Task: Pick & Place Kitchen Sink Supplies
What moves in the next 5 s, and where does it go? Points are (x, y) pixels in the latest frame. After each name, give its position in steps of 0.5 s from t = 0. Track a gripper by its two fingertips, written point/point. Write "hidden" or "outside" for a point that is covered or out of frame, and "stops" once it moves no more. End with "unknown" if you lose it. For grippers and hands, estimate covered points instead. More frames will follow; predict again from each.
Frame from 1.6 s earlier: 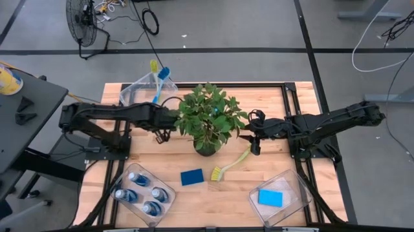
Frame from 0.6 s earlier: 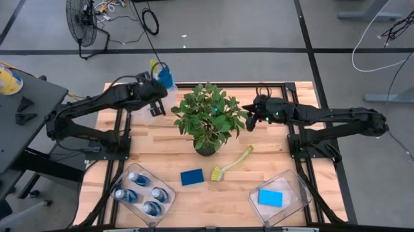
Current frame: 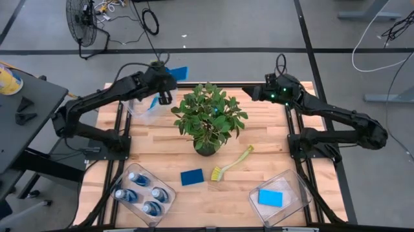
dark blue sponge: (177, 74) (183, 69) (190, 67) (198, 71) (201, 75) (202, 76) (203, 77) (204, 77) (204, 77) (205, 75) (219, 77)
robot's left gripper: (171, 79)/(171, 79) (179, 74)/(179, 74) (184, 71)/(184, 71) (192, 75)/(192, 75) (194, 78)/(194, 78) (197, 81)/(197, 81) (198, 82)/(198, 82) (199, 80)/(199, 80) (199, 79)/(199, 79) (198, 72)/(198, 80) (183, 67)/(186, 77)
robot's right gripper: (242, 89)/(245, 88) (238, 78)/(241, 80) (227, 69)/(228, 72) (221, 64)/(225, 68) (214, 71)/(217, 75) (203, 70)/(207, 74) (202, 71)/(206, 75) (204, 73)/(204, 74) (203, 73)/(204, 73) (204, 72)/(204, 72) (214, 57)/(214, 57)

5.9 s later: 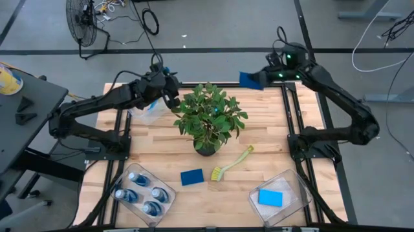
dark blue sponge: (252, 81) (274, 102) (281, 117) (282, 134) (284, 153) (285, 172) (284, 188) (280, 197) (273, 201) (269, 202) (269, 202)
robot's left gripper: (177, 73)/(181, 82) (169, 86)/(174, 95) (166, 88)/(170, 97) (166, 88)/(171, 97) stops
robot's right gripper: (247, 77)/(247, 76) (269, 99)/(270, 99) (276, 114)/(276, 113) (269, 129)/(269, 129) (275, 149)/(275, 149) (279, 170)/(279, 170) (277, 189)/(277, 188) (274, 204)/(274, 203) (271, 207)/(272, 201) (270, 206)/(271, 197) (263, 172)/(266, 165)

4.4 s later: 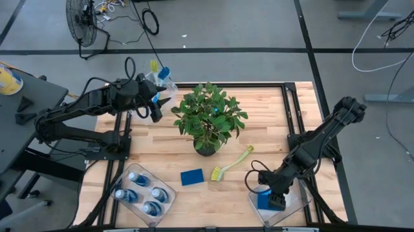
robot's left gripper: (167, 89)/(171, 98) (169, 88)/(173, 97) (168, 81)/(173, 89) (169, 80)/(175, 87) (168, 74)/(175, 81) (164, 70)/(171, 76) (157, 66)/(164, 70) (162, 68)/(168, 73) (164, 66)/(169, 71) stops
robot's right gripper: (270, 208)/(272, 199) (265, 180)/(267, 172) (257, 153)/(261, 146) (255, 132)/(258, 124) (244, 118)/(247, 112) (235, 110)/(239, 104) (231, 105)/(235, 100) (231, 102)/(235, 99) (228, 105)/(232, 101) (225, 110)/(229, 104) (222, 112)/(227, 109)

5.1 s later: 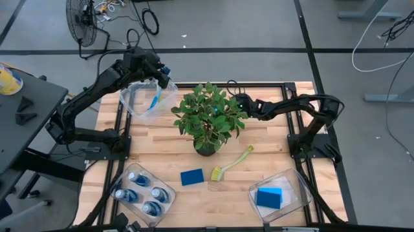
light blue sponge: (213, 112) (213, 112) (213, 112) (213, 112) (213, 112) (213, 112) (213, 112) (213, 112) (215, 113) (228, 117) (243, 135)
robot's right gripper: (221, 112)/(226, 109) (220, 113)/(224, 107) (221, 107)/(224, 102) (220, 110)/(223, 105) (217, 111)/(220, 105) (219, 112)/(222, 107) (219, 113)/(223, 109) (220, 111)/(220, 111) (221, 106)/(221, 106) (235, 107)/(235, 107) (248, 122)/(248, 122)

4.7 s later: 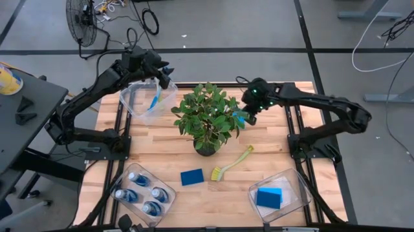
light blue sponge: (234, 119) (250, 146) (267, 172) (281, 188) (289, 190) stops
robot's left gripper: (169, 64)/(174, 69) (169, 64)/(174, 69) (169, 64)/(174, 69) (169, 64)/(174, 69) (169, 64)/(174, 69) (169, 64)/(174, 69) (176, 68)/(179, 74) (183, 78)/(186, 85) (171, 91)/(174, 98) (169, 107)/(170, 114) (163, 126)/(163, 133)
robot's right gripper: (242, 111)/(242, 111) (250, 133)/(250, 133) (263, 161)/(263, 161) (275, 177)/(275, 177) (284, 180)/(284, 179) (288, 183)/(283, 176) (291, 185)/(286, 177) (276, 169)/(273, 162) (259, 141)/(259, 134) (249, 126)/(250, 119) (249, 119)/(251, 113)

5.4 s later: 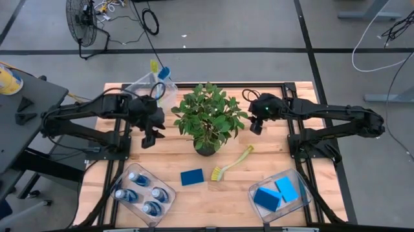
dark blue sponge: (192, 177) (192, 177) (192, 177) (192, 177) (192, 177) (192, 177) (192, 177) (192, 178) (191, 180) (194, 182) (182, 171)
robot's left gripper: (165, 129)/(164, 137) (170, 142)/(169, 150) (171, 150)/(170, 158) (176, 159)/(175, 167) (183, 160)/(183, 168) (189, 169)/(189, 176) (189, 169)/(190, 176) (188, 172)/(188, 178) (187, 176)/(187, 178) (191, 178)/(191, 178) (180, 166)/(180, 166)

